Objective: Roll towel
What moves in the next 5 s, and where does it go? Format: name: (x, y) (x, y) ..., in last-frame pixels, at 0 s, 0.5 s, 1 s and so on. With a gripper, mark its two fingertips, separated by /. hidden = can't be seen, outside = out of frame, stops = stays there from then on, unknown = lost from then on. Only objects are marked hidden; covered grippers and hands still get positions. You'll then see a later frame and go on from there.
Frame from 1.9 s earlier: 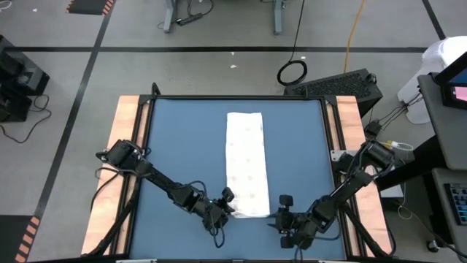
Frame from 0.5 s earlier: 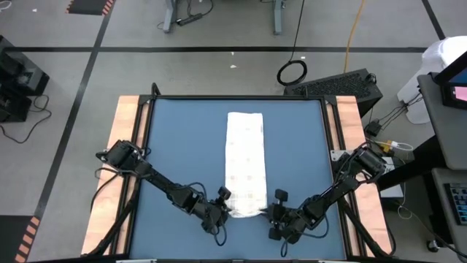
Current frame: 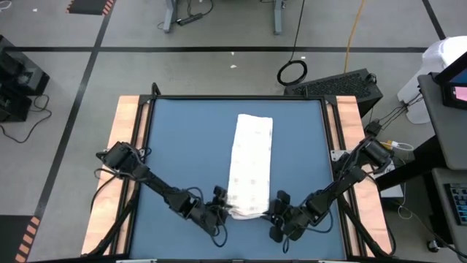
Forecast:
white patterned towel: (251, 167) (250, 167) (250, 166) (250, 166) (251, 165) (252, 162) (253, 159) (253, 156) (253, 154) stops
robot's left gripper: (233, 208)/(231, 214) (230, 210)/(227, 225) (234, 206)/(235, 222) (237, 208)/(237, 224) (239, 213)/(239, 214) (243, 207)/(243, 208) (244, 198)/(244, 199) (243, 195)/(243, 196) (243, 195)/(243, 195) (244, 188)/(246, 194) (241, 196)/(240, 209)
robot's right gripper: (261, 215)/(261, 215) (259, 213)/(259, 212) (257, 209)/(257, 208) (257, 208)/(257, 208) (258, 209)/(258, 208) (269, 223)/(269, 212) (263, 224)/(262, 213) (259, 211)/(260, 201) (259, 202)/(261, 192) (260, 198)/(264, 188) (261, 196)/(264, 190)

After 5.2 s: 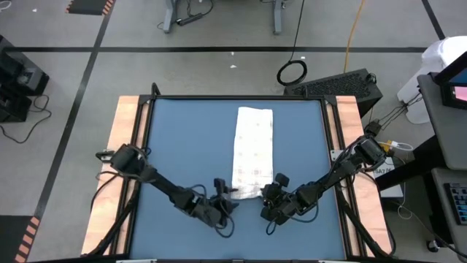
robot's left gripper: (239, 190)/(239, 204) (241, 194)/(239, 206) (242, 188)/(242, 199) (239, 186)/(239, 198) (239, 196)/(237, 209) (241, 189)/(240, 201) (242, 185)/(241, 196) (243, 189)/(243, 192) (243, 193)/(243, 195) stops
robot's right gripper: (261, 197)/(263, 191) (260, 196)/(263, 190) (260, 196)/(263, 191) (260, 196)/(263, 190) (259, 195)/(262, 190) (259, 195)/(262, 190) (259, 196)/(262, 190) (260, 196)/(262, 190) (264, 206)/(265, 194) (261, 197)/(263, 187) (262, 195)/(264, 189)

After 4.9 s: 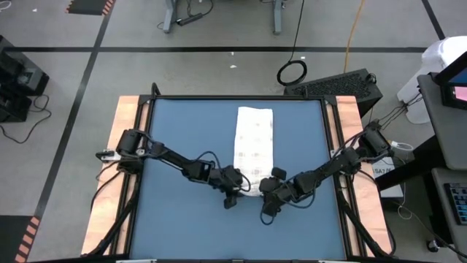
robot's left gripper: (242, 190)/(242, 197) (245, 193)/(244, 204) (243, 187)/(243, 197) (243, 180)/(243, 190) (242, 187)/(242, 197) (244, 183)/(244, 193) (244, 179)/(243, 189) (242, 177)/(242, 185) (241, 184)/(241, 185) (241, 193)/(241, 196) (240, 193)/(241, 196)
robot's right gripper: (262, 196)/(264, 188) (263, 192)/(263, 191) (262, 186)/(262, 184) (262, 186)/(262, 184) (261, 185)/(262, 184) (261, 185)/(262, 184) (261, 185)/(262, 184) (261, 187)/(262, 185) (265, 197)/(265, 186) (267, 202)/(267, 190) (261, 195)/(262, 188)

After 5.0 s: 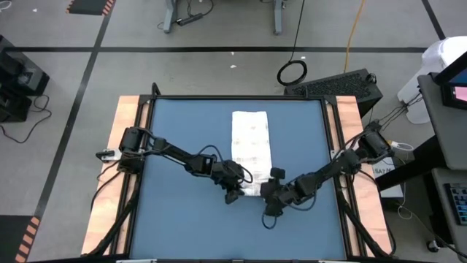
white patterned towel: (252, 154) (255, 156) (254, 157) (254, 157) (254, 157) (256, 160) (256, 164) stops
robot's left gripper: (240, 193)/(241, 196) (241, 186)/(241, 192) (242, 194)/(242, 204) (241, 188)/(241, 203) (241, 189)/(242, 202) (243, 197)/(244, 199) (244, 199)/(244, 202) (244, 199)/(245, 201) (244, 199)/(244, 201) (247, 191)/(247, 198) (247, 197)/(245, 209)
robot's right gripper: (261, 195)/(262, 188) (263, 199)/(263, 198) (262, 199)/(263, 197) (262, 198)/(262, 197) (260, 199)/(261, 197) (262, 201)/(262, 198) (264, 213)/(264, 201) (260, 207)/(261, 195) (260, 205)/(262, 193) (263, 204)/(265, 198) (263, 205)/(265, 201)

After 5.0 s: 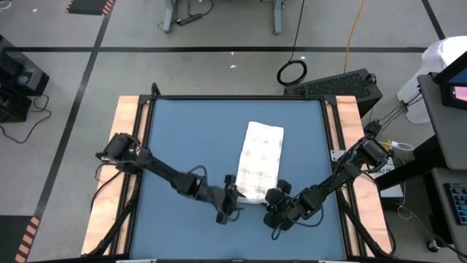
white patterned towel: (260, 164) (261, 164) (261, 165) (262, 166) (263, 170) (263, 170) (263, 170) (263, 170) (265, 171) (268, 174) (268, 175)
robot's left gripper: (247, 197)/(245, 209) (246, 196)/(244, 207) (246, 193)/(244, 203) (246, 198)/(245, 203) (244, 202)/(243, 206) (243, 202)/(243, 206) (243, 203)/(242, 206) (243, 203)/(242, 206) (244, 199)/(242, 207) (241, 209)/(237, 219) (245, 201)/(239, 219)
robot's right gripper: (263, 205)/(265, 201) (263, 205)/(265, 201) (263, 205)/(265, 201) (264, 211)/(267, 199) (261, 219)/(262, 205) (259, 216)/(261, 202) (259, 214)/(263, 201) (261, 209)/(265, 197) (262, 209)/(266, 203) (262, 210)/(264, 207) (261, 213)/(263, 209)

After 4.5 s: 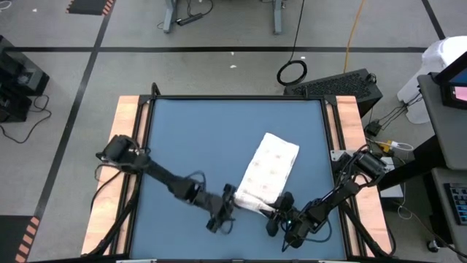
robot's left gripper: (241, 209)/(237, 219) (245, 201)/(239, 219) (247, 200)/(241, 213) (244, 205)/(243, 207) (240, 206)/(240, 208) (243, 202)/(242, 203) (249, 191)/(248, 197) (248, 199)/(243, 210) (252, 196)/(247, 211) (254, 194)/(250, 205) (249, 201)/(248, 204)
robot's right gripper: (262, 210)/(264, 207) (261, 213)/(263, 209) (260, 215)/(263, 211) (259, 216)/(262, 210) (262, 226)/(262, 212) (262, 219)/(263, 207) (262, 214)/(265, 204) (262, 213)/(266, 203) (262, 213)/(266, 203) (262, 214)/(266, 204) (262, 217)/(265, 204)

